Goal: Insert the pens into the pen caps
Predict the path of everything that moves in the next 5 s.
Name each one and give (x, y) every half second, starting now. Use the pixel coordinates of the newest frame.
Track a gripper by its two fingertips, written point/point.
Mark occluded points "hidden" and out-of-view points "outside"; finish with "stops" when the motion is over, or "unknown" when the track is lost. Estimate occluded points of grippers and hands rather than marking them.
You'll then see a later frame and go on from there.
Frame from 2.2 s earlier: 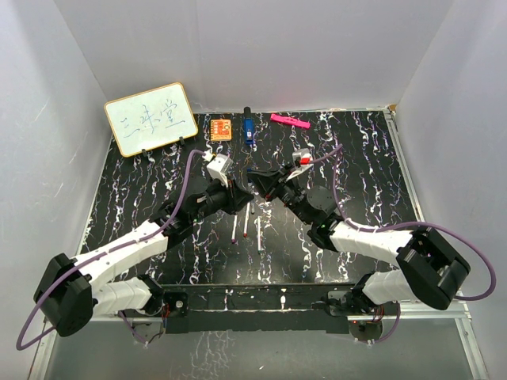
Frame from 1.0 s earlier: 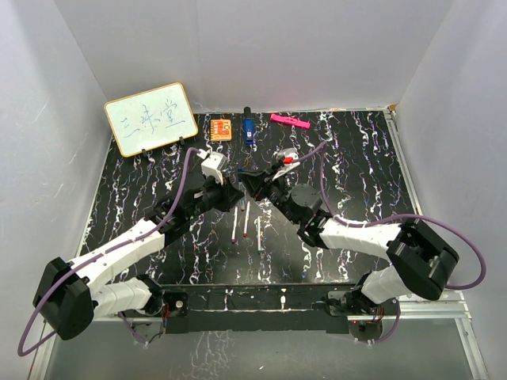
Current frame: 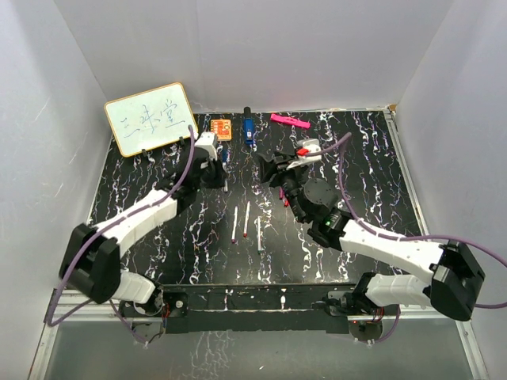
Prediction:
white pen with purple end: (234, 224) (234, 224) (234, 224) (234, 224) (234, 224) (234, 224) (234, 224) (234, 224) (233, 224) (232, 223) (223, 217)
robot's left gripper: (226, 174)/(226, 174) (225, 167)/(226, 167) (223, 175)/(224, 175) (221, 174)/(226, 174) (219, 161)/(225, 161) (229, 210)/(237, 212) (232, 223)/(240, 225) (227, 227)/(236, 229) (229, 225)/(234, 227) (231, 225)/(231, 225) (222, 221)/(222, 221)
robot's right gripper: (260, 154)/(272, 151) (264, 164)/(283, 161) (264, 167)/(283, 165) (262, 169)/(283, 166) (280, 163)/(291, 164) (293, 171)/(300, 172) (292, 171)/(299, 173) (291, 172)/(298, 174) (291, 173)/(297, 174) (290, 173)/(297, 175) (283, 181)/(289, 182)

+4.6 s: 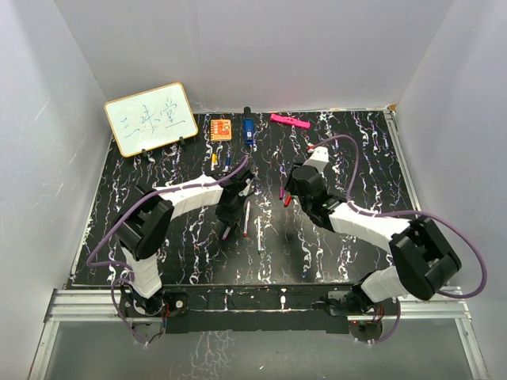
white pen with purple end: (232, 223) (222, 215) (225, 199) (226, 196) (227, 197) (232, 200) (246, 200) (258, 198) stops
purple pen cap: (281, 192) (281, 192) hidden hidden hidden hidden hidden (267, 165) stops
robot's left gripper: (231, 225)/(231, 225) (221, 217)/(222, 217) (224, 202)/(225, 202) (226, 200)/(227, 201) (226, 200)/(227, 200) (230, 207)/(231, 207) (247, 204)/(248, 204) (259, 200)/(260, 201) stops
robot's right gripper: (289, 176)/(295, 177) (282, 181)/(288, 182) (281, 189)/(287, 190) (279, 191)/(285, 191) (281, 192)/(281, 192) (275, 184)/(275, 184) (271, 167)/(271, 167) (267, 159)/(267, 159) stops

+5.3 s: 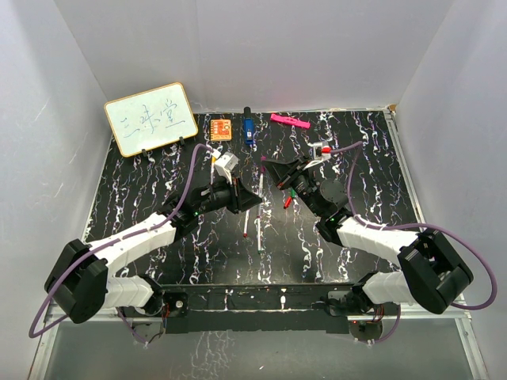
white pen with purple end: (260, 195) (260, 193) (257, 192) (255, 192) (251, 188) (240, 157) (231, 152) (234, 167) (237, 174) stops
purple pen cap: (262, 164) (259, 167) (257, 171) (254, 172) (248, 170) (232, 139) (224, 134) (234, 150) (241, 157) (243, 163) (241, 163)
robot's left gripper: (261, 199)/(261, 199) (261, 197)/(261, 197) (257, 193)/(257, 193) (255, 193)/(255, 193) (252, 189)/(253, 190) (238, 157)/(238, 157) (231, 154)/(232, 154) (235, 166)/(236, 166) (238, 176)/(238, 177) (237, 176)/(237, 176) (235, 172)/(236, 172)
robot's right gripper: (264, 160)/(265, 160) (260, 164)/(260, 164) (257, 168)/(257, 168) (255, 170)/(255, 170) (249, 171)/(250, 171) (241, 197)/(241, 197) (247, 197)/(247, 196) (268, 181)/(275, 179) (270, 178)/(281, 176) (269, 177)/(285, 175) (268, 176)/(294, 174)

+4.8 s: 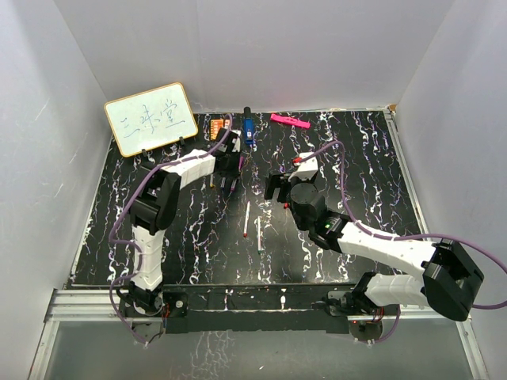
robot's left gripper: (236, 176)/(237, 176) (232, 159)/(234, 159) (234, 174)/(236, 175) (231, 180)/(237, 181) (234, 181)/(236, 181) (240, 172)/(241, 172) (235, 171)/(241, 171) (228, 177)/(234, 178) (242, 210)/(251, 213) (241, 218)/(250, 222) (240, 217)/(248, 221)
robot's right gripper: (267, 177)/(290, 174) (276, 175)/(296, 175) (278, 175)/(298, 176) (277, 176)/(297, 176) (277, 176)/(297, 177) (278, 176)/(298, 177) (280, 176)/(302, 178) (288, 185)/(307, 189) (291, 195)/(309, 199) stops

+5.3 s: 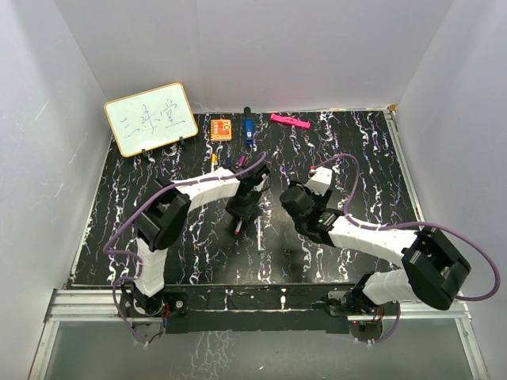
white pen with red end: (242, 218) (234, 213) (234, 213) (233, 213) (231, 210) (231, 201) stops
robot's left gripper: (236, 217)/(242, 220) (230, 216)/(233, 218) (233, 216)/(233, 217) (233, 216)/(233, 216) (229, 216)/(229, 216) (229, 206)/(230, 206) (229, 202)/(230, 203) stops
robot's right gripper: (293, 193)/(310, 199) (293, 193)/(311, 199) (293, 193)/(310, 198) (295, 202)/(303, 204) (284, 202)/(294, 205) (287, 201)/(295, 204) (287, 200)/(295, 203) (284, 201)/(292, 203) (286, 201)/(291, 202) stops

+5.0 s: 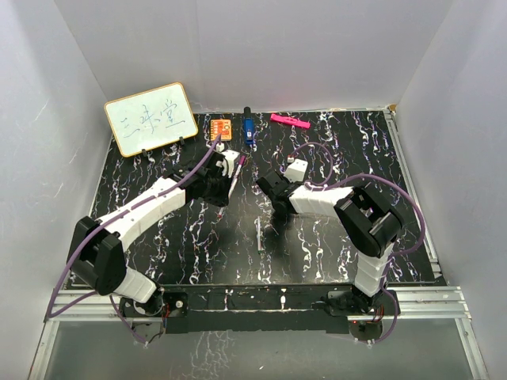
white pen with red end: (227, 199) (228, 199) (233, 200) (244, 203) (265, 208) (267, 206) (268, 203) (268, 200) (266, 197) (262, 194) (259, 192)
red pen cap: hidden hidden hidden (276, 180) (275, 172) (275, 169) (273, 170) (271, 171) (269, 174) (263, 173) (259, 172)
robot's left gripper: (227, 202)/(228, 203) (227, 203)/(227, 203) (228, 206)/(229, 206) (242, 208)/(242, 209) (266, 212)/(266, 212) (267, 211)/(268, 211) (268, 208)/(268, 208) (268, 207)/(268, 207) (266, 203)/(266, 203) (263, 197)/(264, 197) (256, 195)/(257, 195)
robot's right gripper: (284, 199)/(288, 200) (285, 201)/(285, 201) (278, 198)/(278, 198) (276, 176)/(277, 176) (277, 167)/(278, 167) (278, 163)/(278, 163) (276, 164)/(277, 164) (274, 166)/(275, 166) (270, 170)/(270, 170) (264, 169)/(264, 169) (258, 170)/(258, 170)

